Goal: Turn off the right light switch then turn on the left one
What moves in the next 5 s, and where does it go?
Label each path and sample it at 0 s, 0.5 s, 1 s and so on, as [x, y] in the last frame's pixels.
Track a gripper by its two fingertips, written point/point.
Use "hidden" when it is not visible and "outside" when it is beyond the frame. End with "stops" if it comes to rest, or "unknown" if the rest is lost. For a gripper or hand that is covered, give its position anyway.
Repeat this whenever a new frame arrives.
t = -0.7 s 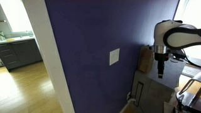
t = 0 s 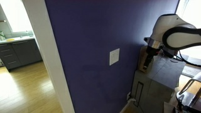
gripper: [148, 63]/[145, 69] [133, 53]/[128, 59] [127, 54]/[123, 58] [122, 58]/[121, 59] [119, 59]/[119, 59] [118, 59]/[118, 59] [117, 59]/[117, 59] [117, 59]/[117, 59] [118, 60]/[118, 60] [118, 58]/[118, 58] [117, 58]/[117, 58]

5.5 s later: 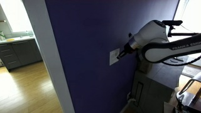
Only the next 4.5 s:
gripper: [117, 58]/[117, 58] [116, 58]/[116, 58] [115, 57]/[115, 57] [114, 57]/[114, 57] [114, 57]/[114, 57] [114, 56]/[114, 57] [119, 57]/[117, 58] [131, 54]/[126, 58] [141, 50]/[136, 53] [148, 48]/[143, 51]

